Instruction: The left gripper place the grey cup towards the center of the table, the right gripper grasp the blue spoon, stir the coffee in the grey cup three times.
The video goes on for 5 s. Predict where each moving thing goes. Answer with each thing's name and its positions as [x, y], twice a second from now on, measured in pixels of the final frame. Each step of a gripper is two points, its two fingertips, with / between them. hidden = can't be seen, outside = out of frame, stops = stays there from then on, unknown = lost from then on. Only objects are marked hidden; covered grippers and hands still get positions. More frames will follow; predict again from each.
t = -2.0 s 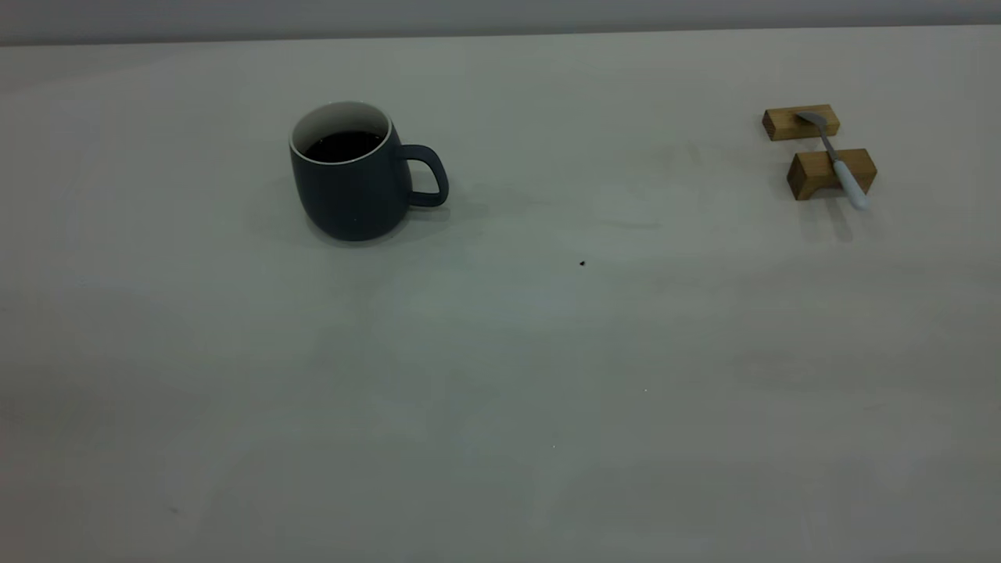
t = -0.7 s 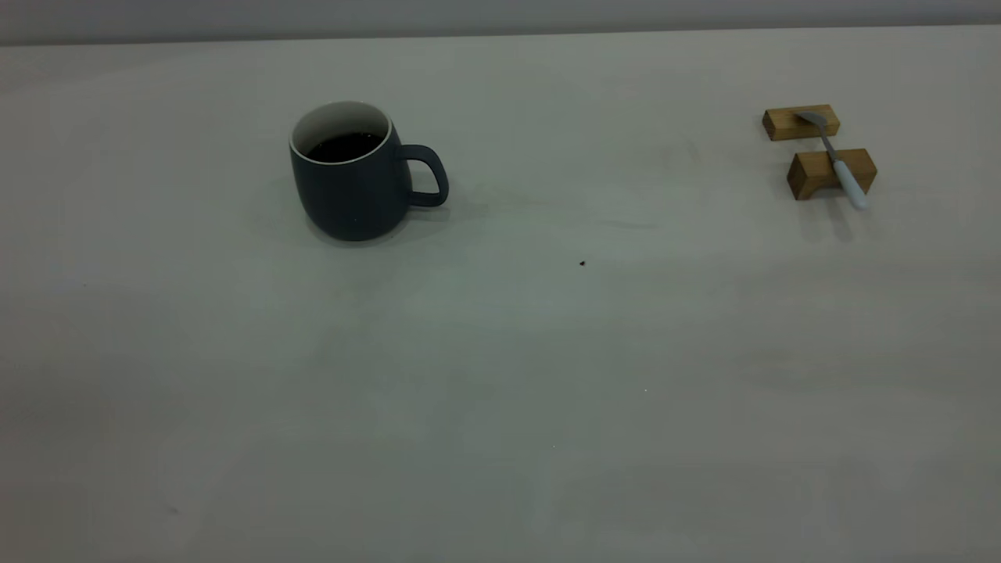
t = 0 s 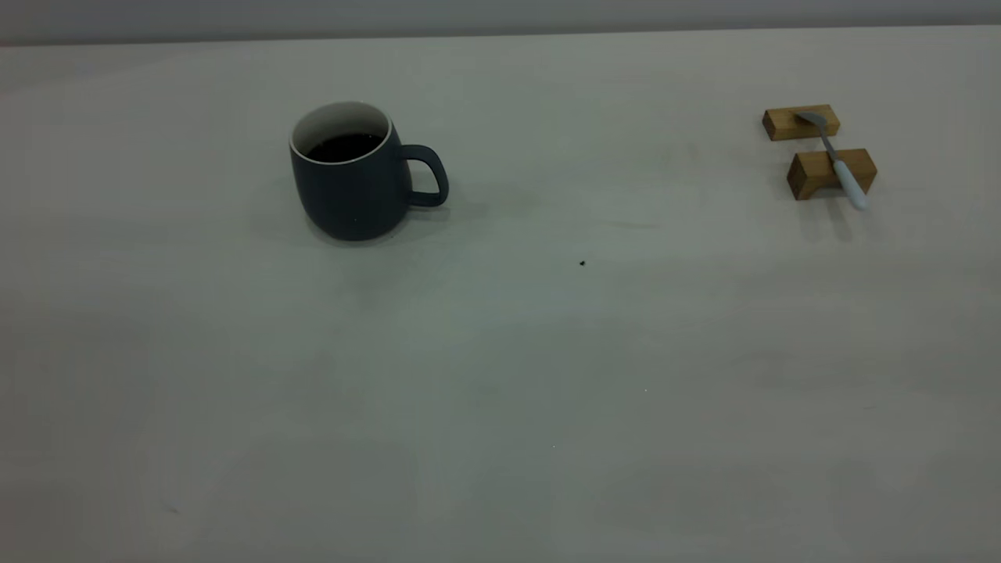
grey cup of coffee: [357, 170] [357, 170] [357, 170] [357, 170] [357, 170] [393, 167] [485, 168] [577, 164] [604, 167] stops
robot's left gripper: outside outside [10, 64]/[77, 88] [142, 91]/[162, 137] [253, 126]/[248, 174] [331, 149]/[319, 198] [428, 144]/[421, 194] [526, 145]/[524, 197] [489, 147]/[489, 195] outside outside

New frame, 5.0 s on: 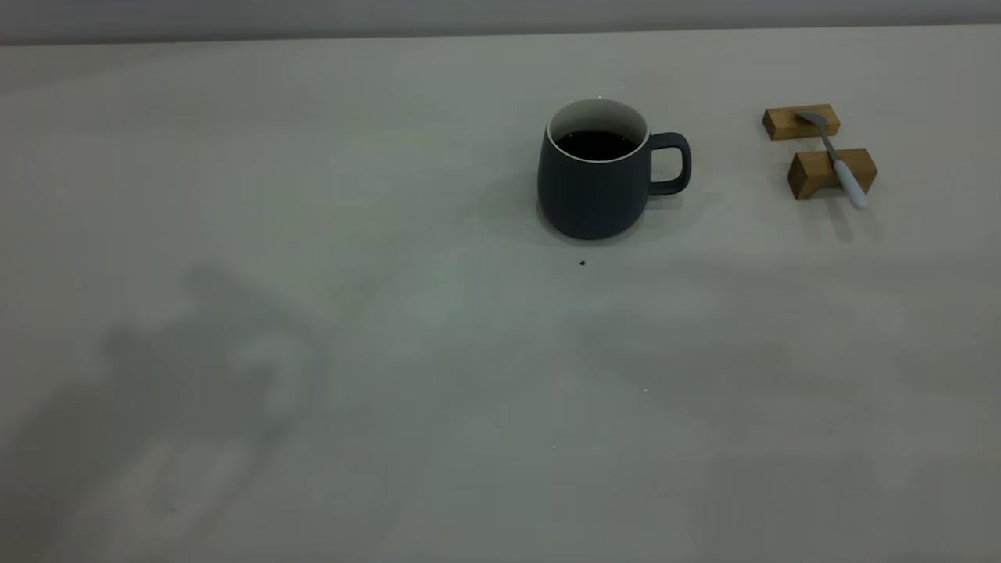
robot's right gripper: outside outside outside outside outside outside outside outside [888, 76]/[963, 78] [840, 142]/[908, 139] [817, 184]/[880, 180]

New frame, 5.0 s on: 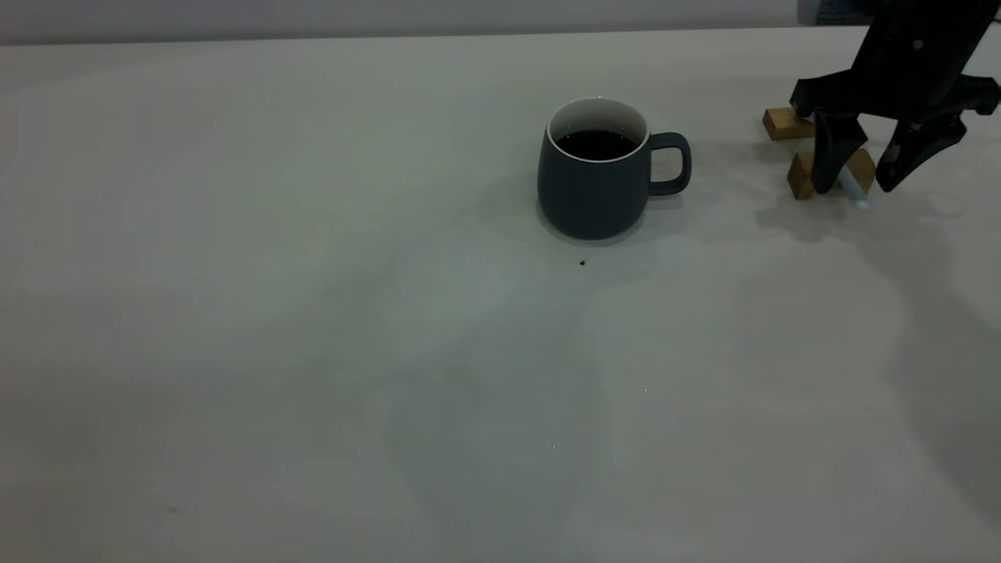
blue-handled spoon: [837, 161] [840, 161] [844, 161] [809, 80] [651, 6] [626, 3] [604, 69] [590, 114] [588, 103] [614, 122] [593, 109]
robot's right gripper: [817, 184]/[880, 180] [810, 204]/[867, 200] [834, 204]/[846, 203] [803, 92]/[816, 95] outside/[625, 3] outside outside [567, 75]/[565, 83] [556, 52]/[554, 60] [596, 77]/[595, 86] [552, 54]/[549, 62]

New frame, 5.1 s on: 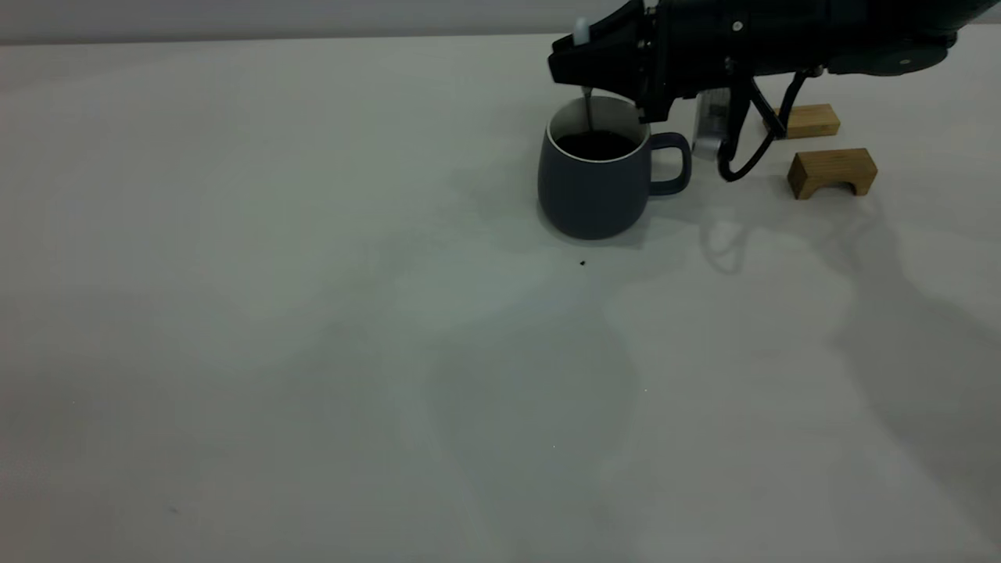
blue-handled spoon: [588, 106] [612, 117] [580, 109] [607, 107] [623, 128] [613, 147] [577, 152] stops
robot's right gripper: [561, 57]/[558, 66] [603, 87]/[604, 97] [538, 47]/[537, 57] [591, 63]/[590, 74] [608, 89]/[609, 100] [609, 84]/[622, 148] [652, 39]/[693, 99] outside outside outside outside

